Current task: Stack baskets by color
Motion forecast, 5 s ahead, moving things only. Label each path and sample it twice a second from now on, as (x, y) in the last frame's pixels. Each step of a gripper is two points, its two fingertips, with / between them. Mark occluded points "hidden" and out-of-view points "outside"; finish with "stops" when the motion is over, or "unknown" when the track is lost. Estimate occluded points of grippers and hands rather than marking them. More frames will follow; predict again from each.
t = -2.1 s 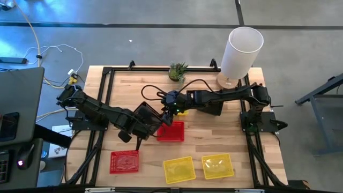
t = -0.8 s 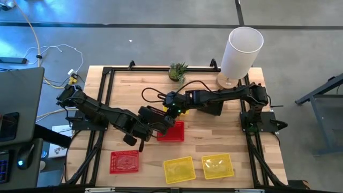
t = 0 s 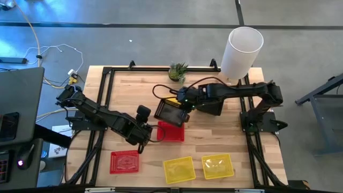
black plastic basket: (171, 113) (184, 112) (193, 107) (203, 103) (208, 101) (209, 99) (210, 99) (209, 101) stops
robot's right gripper: (180, 107)/(180, 107) (193, 106)/(193, 106) (207, 103)/(207, 103) (213, 98)/(213, 98) (216, 97)/(216, 97) (217, 96)/(217, 96) (219, 95)/(219, 95) (218, 98)/(218, 98) (218, 98)/(218, 98) (217, 99)/(218, 98) (217, 97)/(219, 94)

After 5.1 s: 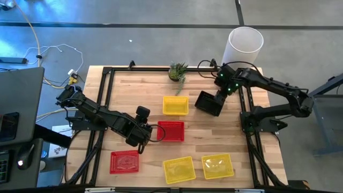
yellow plastic basket: (218, 166) (218, 166) (218, 166) (218, 166) (218, 166) (219, 166) (219, 166) (218, 165) (217, 165) (217, 165) (215, 158)
robot's left gripper: (146, 122)/(144, 127) (146, 122)/(144, 127) (146, 120)/(145, 125) (148, 117)/(147, 122) (149, 114)/(149, 119) stops
robot's right gripper: (216, 97)/(218, 95) (215, 114)/(217, 111) (214, 132)/(215, 128) (215, 147)/(216, 143) (214, 159)/(214, 155) (217, 160)/(218, 156) (217, 160)/(218, 157) (216, 160)/(217, 157) (216, 159)/(217, 155) (219, 156)/(220, 152) (220, 155)/(221, 153)

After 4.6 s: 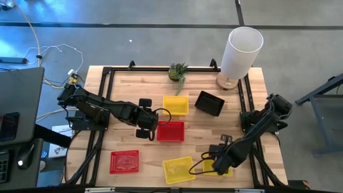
yellow plastic basket: (217, 165) (215, 157) (213, 149) (209, 139) (199, 120) (189, 104) (179, 90) (174, 88) (175, 99) (176, 103) (178, 104)
robot's right gripper: (219, 156)/(220, 152) (220, 154)/(221, 153) (219, 149)/(219, 149) (218, 133)/(218, 133) (208, 114)/(208, 114) (194, 94)/(194, 94) (183, 80)/(183, 80) (181, 78)/(181, 78) (180, 93)/(180, 93) (180, 95)/(180, 95) (182, 97)/(182, 97)

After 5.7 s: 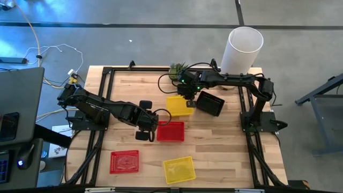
robot's left gripper: (151, 118)/(150, 123) (151, 118)/(150, 123) (151, 118)/(150, 123) (151, 118)/(150, 123) (151, 119)/(150, 124) (151, 119)/(150, 124) (151, 119)/(150, 124) (144, 129)/(143, 134) (133, 141)/(132, 147) (126, 149)/(125, 154) (125, 149)/(125, 154)
robot's right gripper: (183, 98)/(183, 95) (184, 97)/(184, 95) (184, 96)/(184, 96) (184, 93)/(184, 93) (184, 96)/(184, 96) (184, 98)/(184, 97) (185, 98)/(185, 95) (182, 96)/(182, 93) (186, 100)/(186, 97) (186, 103)/(186, 99) (186, 105)/(186, 101)

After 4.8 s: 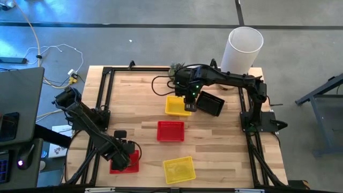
red plastic basket: (124, 162) (126, 162) (129, 159) (142, 146) (153, 135) (162, 126) (167, 123) (167, 129) stops
robot's left gripper: (125, 148)/(124, 153) (123, 150)/(123, 154) (128, 150)/(128, 150) (139, 135)/(139, 135) (151, 124)/(151, 124) (162, 110)/(162, 110) (165, 116)/(165, 116) (166, 122)/(166, 122) stops
robot's right gripper: (186, 104)/(186, 101) (188, 107)/(188, 104) (190, 112)/(190, 108) (195, 115)/(195, 111) (200, 108)/(201, 104) (200, 100)/(201, 96) stops

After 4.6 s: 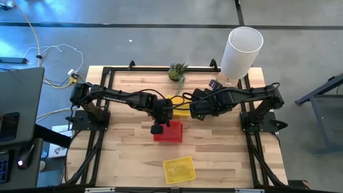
robot's left gripper: (166, 122)/(166, 123) (166, 120)/(166, 123) (165, 121)/(165, 124) (166, 124)/(166, 124) (166, 123)/(166, 123) (166, 122)/(166, 124) (166, 124)/(166, 124) (166, 123)/(166, 124) (166, 122)/(166, 125) (163, 121)/(162, 125) (153, 117)/(153, 121)
robot's right gripper: (200, 99)/(202, 95) (200, 99)/(202, 95) (200, 99)/(202, 95) (200, 98)/(202, 95) (200, 99)/(202, 95) (200, 100)/(202, 96) (200, 100)/(202, 97) (200, 100)/(202, 97) (200, 102)/(202, 98) (199, 109)/(200, 105) (196, 128)/(197, 124)

